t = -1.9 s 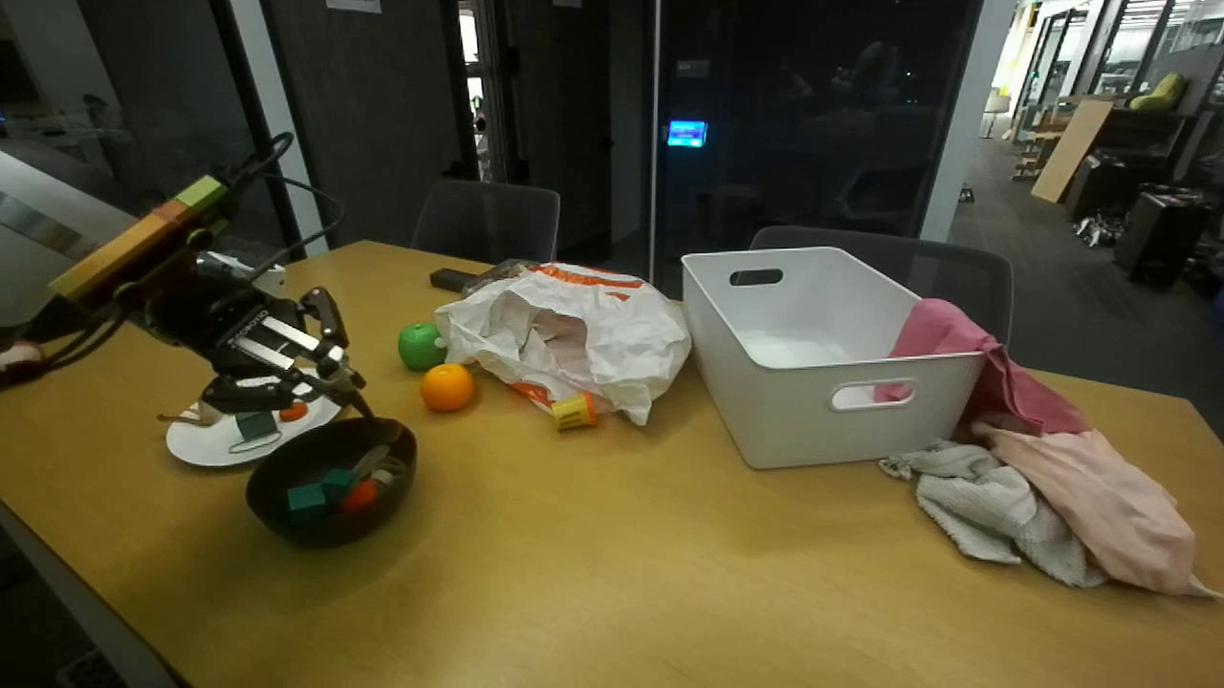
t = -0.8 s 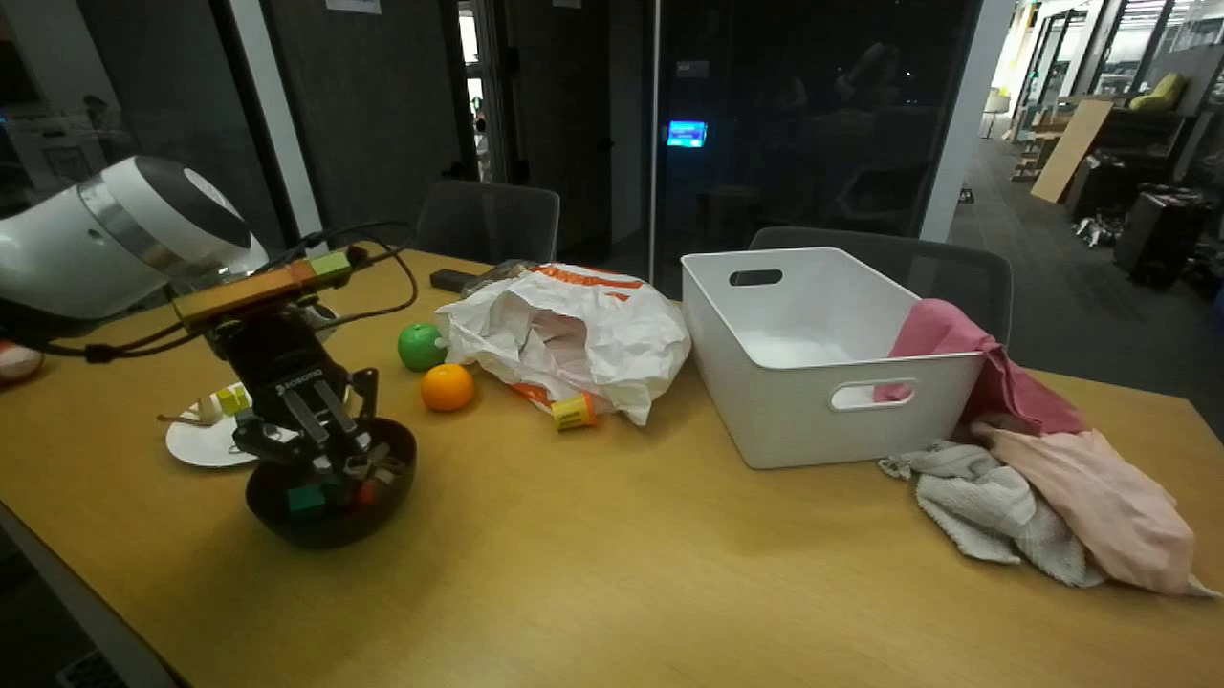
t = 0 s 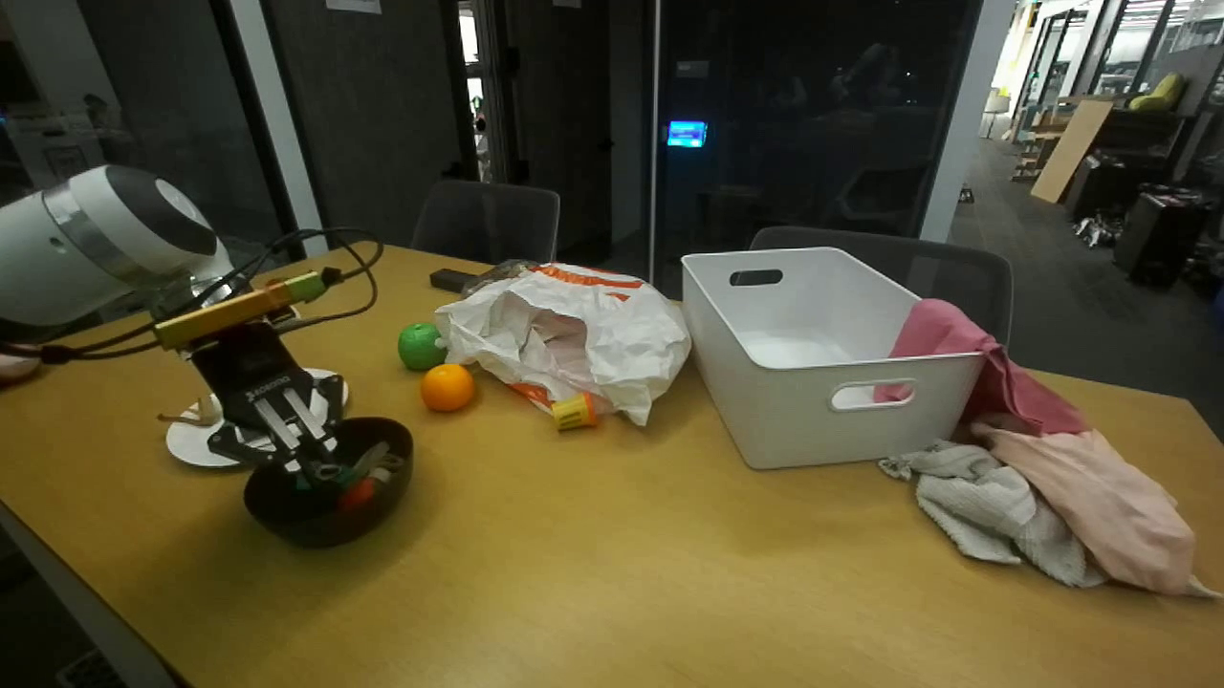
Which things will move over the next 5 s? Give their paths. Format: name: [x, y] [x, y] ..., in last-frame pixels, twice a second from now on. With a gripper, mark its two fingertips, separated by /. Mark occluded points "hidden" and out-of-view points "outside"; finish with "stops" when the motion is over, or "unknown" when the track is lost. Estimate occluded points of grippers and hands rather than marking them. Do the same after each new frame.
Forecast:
black spoon: [316, 485] [365, 459] [380, 447] [365, 456] [354, 478] [356, 477] [387, 429] [409, 400] [416, 407] [422, 413] [423, 403]
red toy fruit: [356, 495] [358, 484] [345, 496] [328, 504] [312, 503] [303, 500] [306, 491] [308, 485] stops
teal block: [310, 478] hidden [387, 463] [357, 475] [361, 483] [366, 486] [372, 481] stops
teal block: [331, 474] hidden [371, 472] [338, 482] [344, 484] [349, 483] [351, 477] stops
plain wooden blocks: [377, 462] [388, 458] [366, 490] [350, 503] [338, 508] stops
gripper: [339, 476]/[324, 485] [387, 438]/[377, 448] [405, 422]/[397, 435] [370, 440]/[358, 453] [351, 486]/[338, 497] [358, 479]/[347, 489] [404, 400]/[398, 411] [423, 370]/[417, 381] [414, 425]/[405, 436] [417, 426]/[411, 437] [428, 366]/[427, 372]

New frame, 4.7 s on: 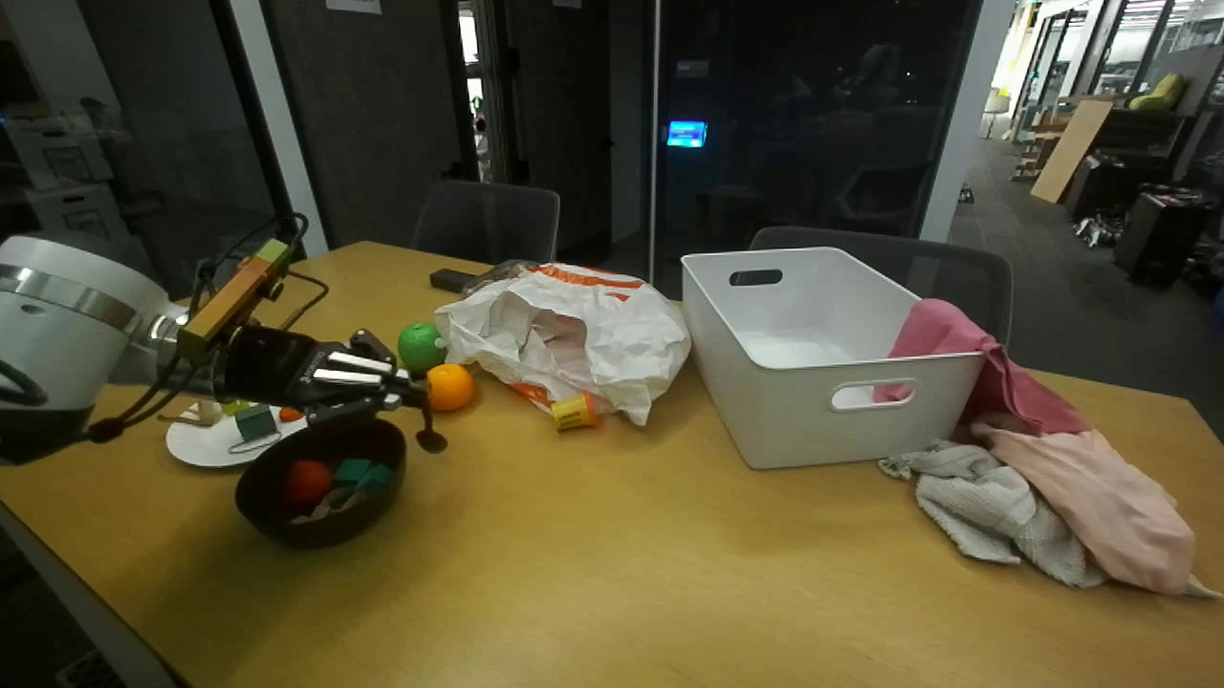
black spoon: [425, 417] [418, 397] [386, 427] [362, 472] [338, 476] [337, 449] [375, 414] [392, 409] [387, 411] [371, 412] [363, 424]
black bowl: [321, 482] [321, 482] [323, 482] [330, 488] [308, 472] [296, 447] [325, 440] [345, 440] [355, 440] stops
red toy fruit: [310, 482] [310, 482] [311, 482] [318, 492] [297, 483] [286, 461] [316, 451] [337, 454] stops
teal block: [377, 476] [377, 476] [369, 479] [384, 486] hidden hidden hidden [400, 426] stops
teal block: [352, 472] [352, 472] [352, 472] [368, 480] hidden hidden hidden [379, 430] stops
plain wooden blocks: [331, 503] [331, 503] [332, 503] [333, 516] [308, 505] [299, 476] [344, 453] [372, 450] [381, 452] stops
gripper: [428, 392]/[426, 398] [424, 360]/[422, 366] [389, 402]/[386, 409] [377, 464]/[372, 471] [343, 505]/[337, 512] [359, 458]/[355, 465] [398, 400]/[398, 407] [407, 376]/[408, 382] [393, 415]/[392, 422] [369, 411]/[369, 417] [367, 380]/[366, 404]

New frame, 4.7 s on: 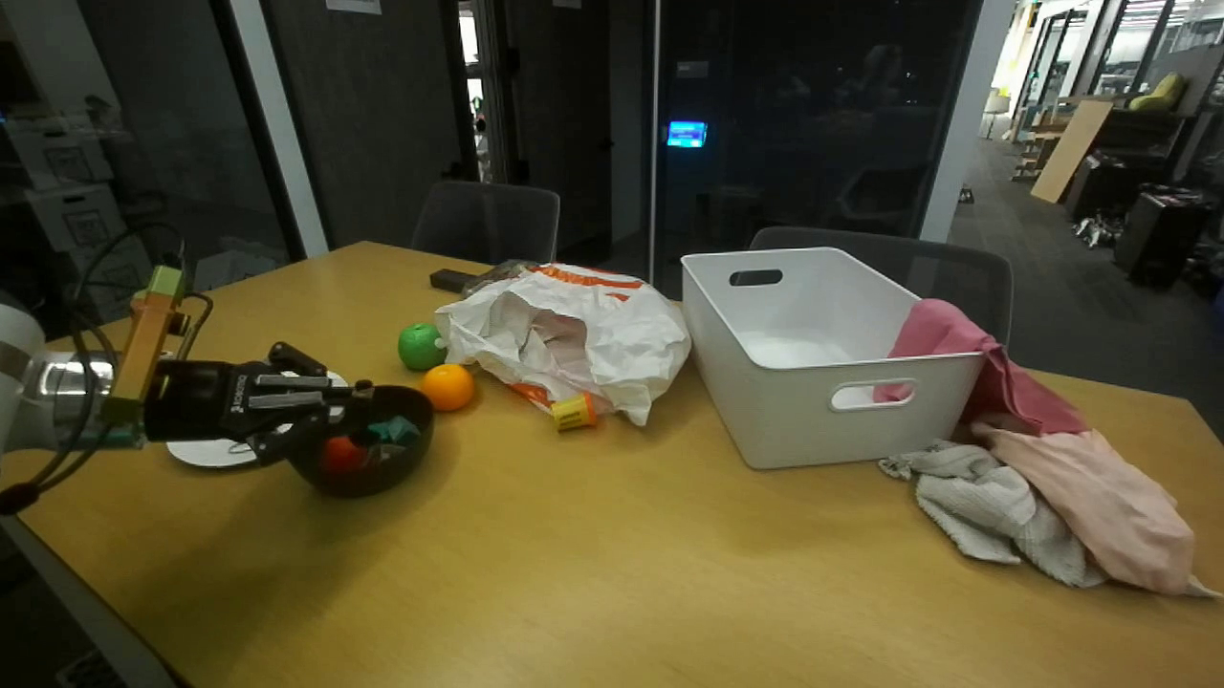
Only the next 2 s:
black spoon: [363, 413] [363, 434] [384, 492] [417, 534] [417, 535]
gripper: [367, 396]/[367, 403] [366, 374]/[363, 419] [348, 404]/[312, 481] [336, 384]/[283, 455] [302, 363]/[236, 425]

